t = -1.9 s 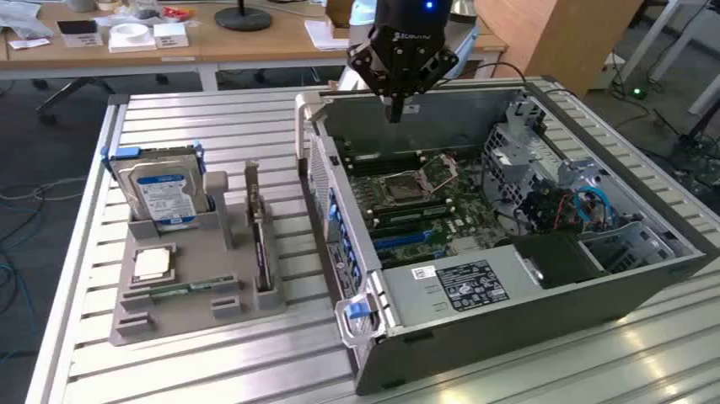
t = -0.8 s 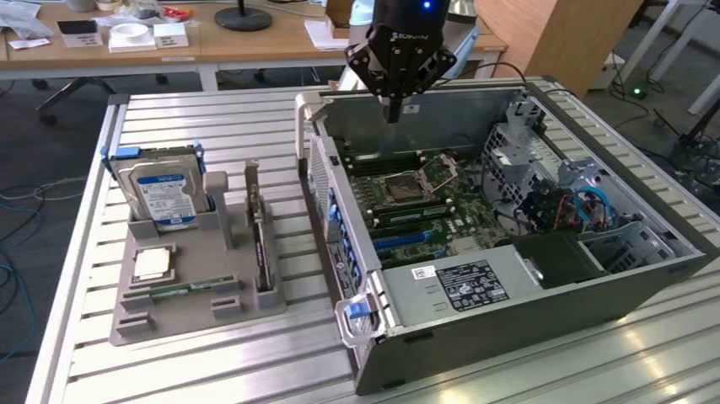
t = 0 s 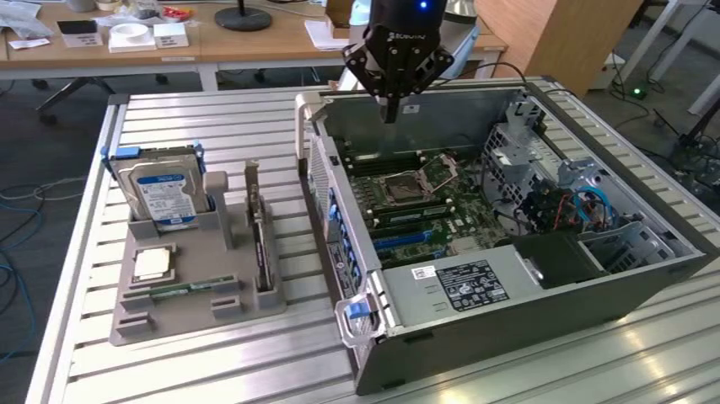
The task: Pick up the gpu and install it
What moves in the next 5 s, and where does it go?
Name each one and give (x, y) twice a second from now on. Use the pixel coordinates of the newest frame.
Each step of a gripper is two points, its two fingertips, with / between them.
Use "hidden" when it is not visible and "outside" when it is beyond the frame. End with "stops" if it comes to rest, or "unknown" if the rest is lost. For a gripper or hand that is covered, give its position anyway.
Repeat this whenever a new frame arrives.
gripper: (386, 119)/(386, 119) (384, 119)/(383, 119) (381, 119)/(381, 119) (378, 120)/(378, 120) (375, 120)/(374, 120) (371, 120)/(371, 120) (368, 120)/(368, 120) (365, 121)/(365, 121) (362, 121)/(362, 121) stops

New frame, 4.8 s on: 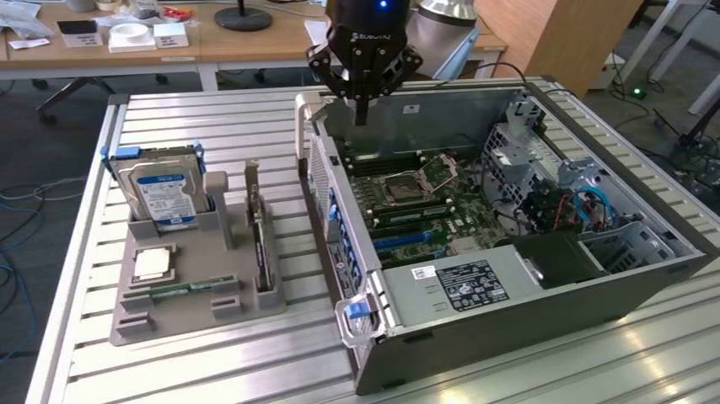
gripper: (358, 121)/(357, 121) (355, 122)/(354, 122) (351, 122)/(351, 122) (346, 123)/(345, 123) (340, 123)/(339, 123) (333, 124)/(333, 124) (327, 124)/(326, 124) (321, 125)/(320, 125) (314, 125)/(313, 125) (307, 126)/(307, 126) (299, 127)/(298, 127)

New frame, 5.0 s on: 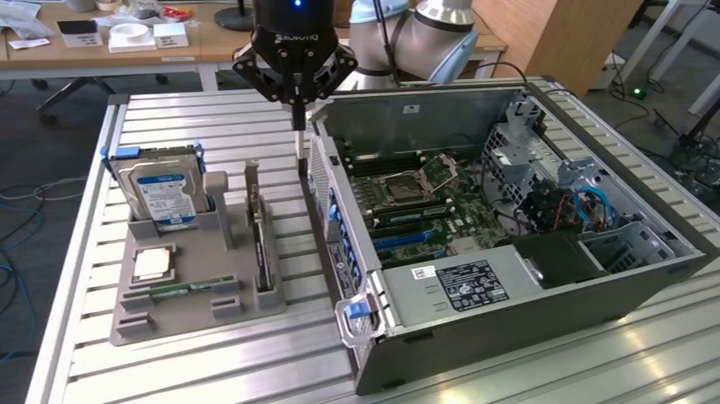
gripper: (299, 127)/(298, 127) (291, 127)/(291, 127) (285, 128)/(284, 128) (279, 128)/(278, 128) (272, 129)/(271, 129) (265, 130)/(265, 130) (264, 130)/(263, 130) (263, 130)/(263, 130) (262, 130)/(262, 130) (257, 130)/(257, 130) (250, 131)/(250, 131)

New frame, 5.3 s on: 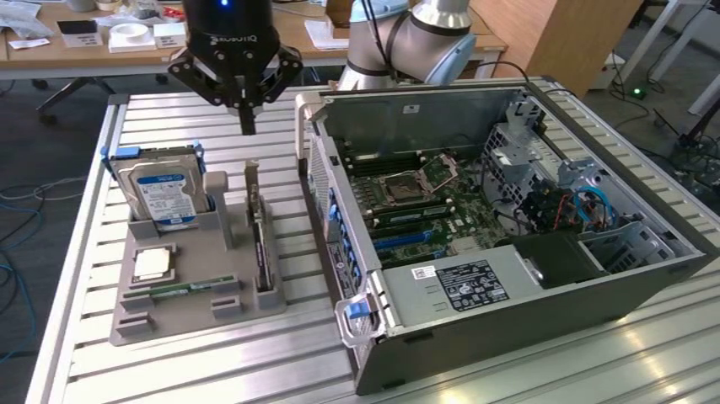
gripper: (248, 131)/(248, 131) (248, 132)/(247, 132) (247, 134)/(247, 134) (246, 137)/(245, 137) (244, 140)/(244, 140) (243, 143)/(243, 143) (242, 147)/(241, 147) (240, 152)/(239, 152) (238, 157)/(237, 157) stops

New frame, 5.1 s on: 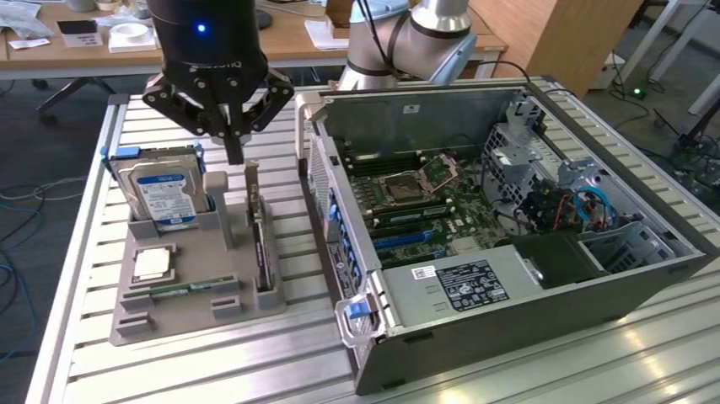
gripper: (237, 160)/(236, 160) (236, 161)/(235, 161) (235, 161)/(235, 161) (233, 162)/(232, 162) (233, 162)/(232, 162) (232, 162)/(232, 162) (232, 162)/(232, 162) (233, 162)/(232, 162) (242, 162)/(222, 163) (248, 161)/(216, 163) (248, 161)/(216, 163)

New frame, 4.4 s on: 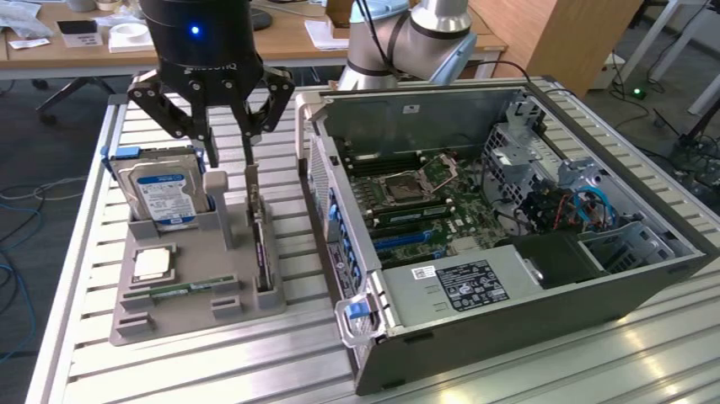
gripper: (248, 161)/(216, 163) (248, 161)/(216, 163) (248, 161)/(216, 163) (248, 161)/(216, 163) (248, 164)/(217, 166) (249, 169)/(218, 172) (250, 175)/(219, 177) (250, 178)/(220, 181) (251, 182)/(221, 184) (251, 186)/(222, 188) (252, 188)/(222, 191)

